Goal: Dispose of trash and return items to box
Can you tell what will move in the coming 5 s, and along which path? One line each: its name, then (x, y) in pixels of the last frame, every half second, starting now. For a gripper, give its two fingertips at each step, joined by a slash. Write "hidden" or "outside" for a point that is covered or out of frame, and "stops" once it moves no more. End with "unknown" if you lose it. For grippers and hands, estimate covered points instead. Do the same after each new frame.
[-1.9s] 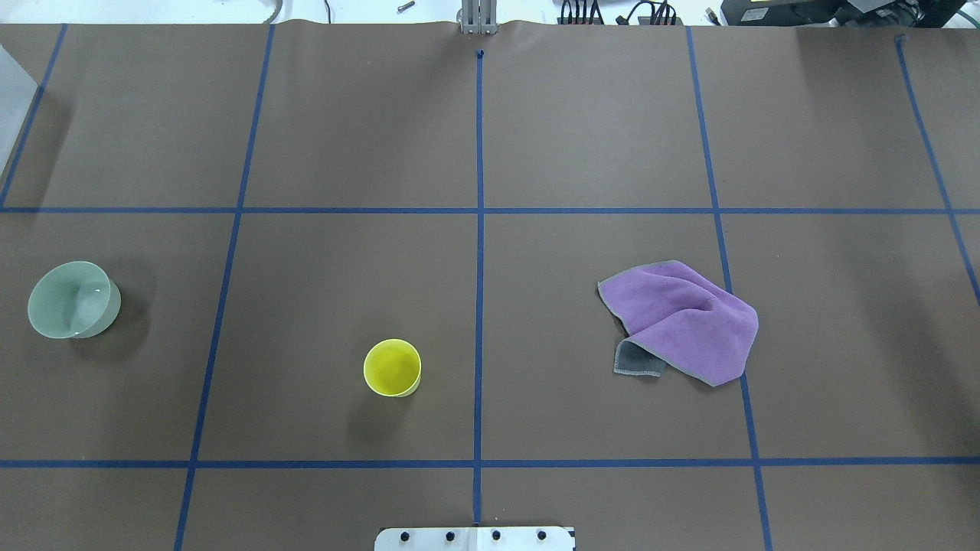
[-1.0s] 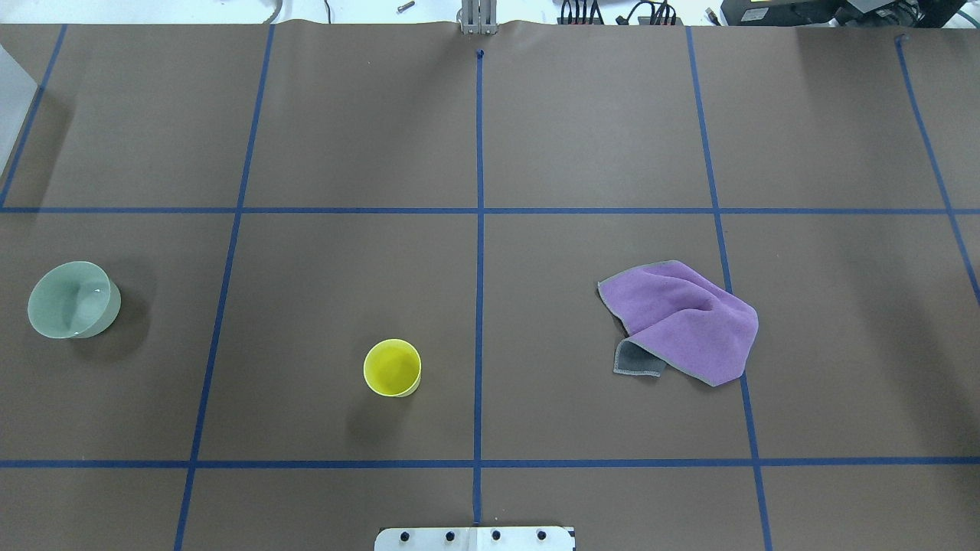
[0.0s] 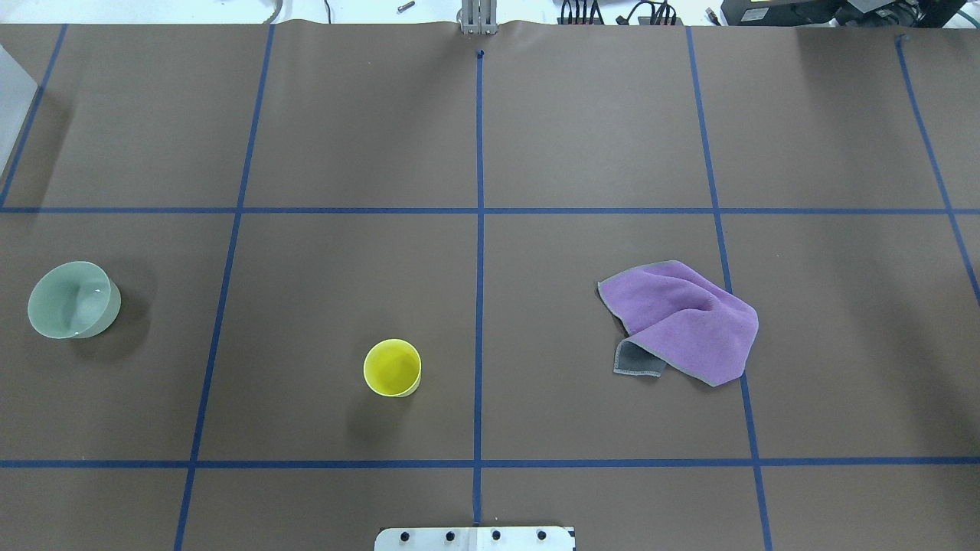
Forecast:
purple cloth: (680, 320) (680, 320) (680, 320) (680, 320) (679, 320) (698, 316) (763, 298) hidden hidden hidden hidden
robot's left gripper: outside outside outside outside outside outside outside outside outside outside (76, 282)/(149, 284)
robot's right gripper: outside (945, 248)/outside (840, 279)/(893, 268) (731, 304)/(780, 297) (687, 317)/(731, 310) (699, 319)/(715, 316) (751, 291)/(753, 291) (964, 273)/(966, 272) outside outside outside

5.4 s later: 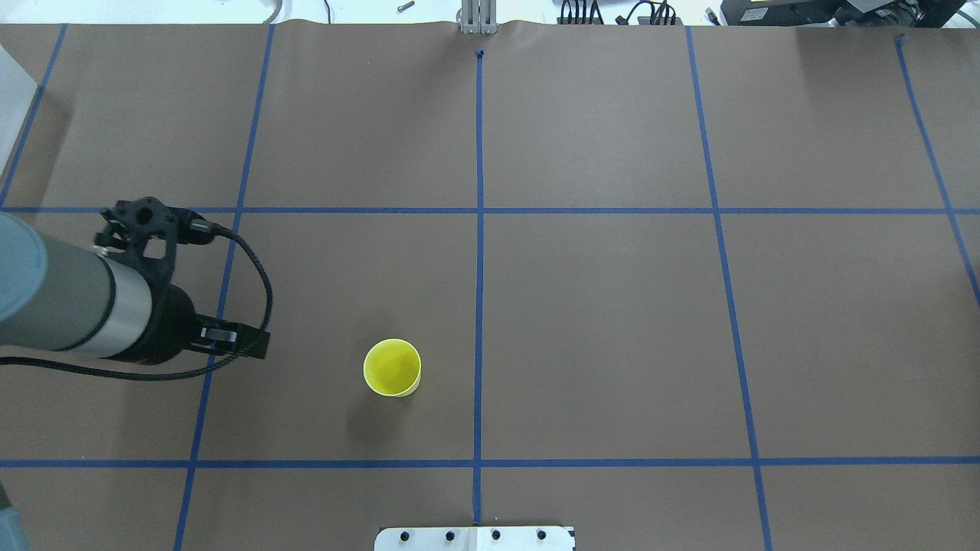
yellow cup: (392, 369) (392, 369) (392, 369) (392, 369) (392, 373) (348, 346) (194, 253) (37, 168) hidden hidden hidden
robot's left gripper: (198, 335)/(264, 346) (276, 347)/(342, 363) (318, 337)/(379, 352) (332, 341)/(384, 354) (353, 361)/(384, 369) (362, 357)/(363, 357) (209, 255)/(210, 256) outside outside outside outside

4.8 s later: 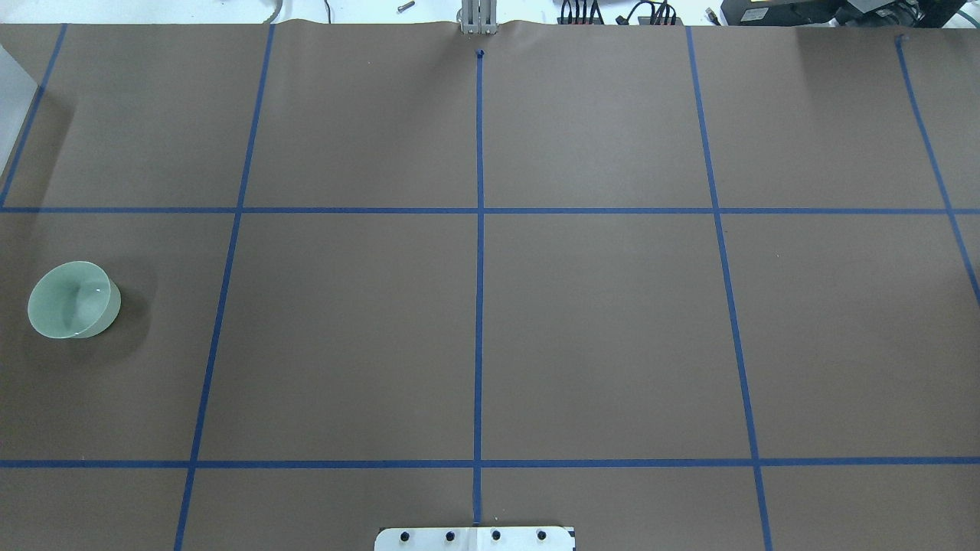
pale green bowl: (73, 300) (73, 300) (73, 300) (73, 300) (73, 300) (73, 300) (73, 300) (74, 299) (78, 292) (72, 271) (28, 199)
robot's left gripper: outside outside outside outside outside outside (17, 260)/(49, 264) (34, 281)/(62, 286) (56, 287)/(61, 288) (47, 274)/(49, 274) outside

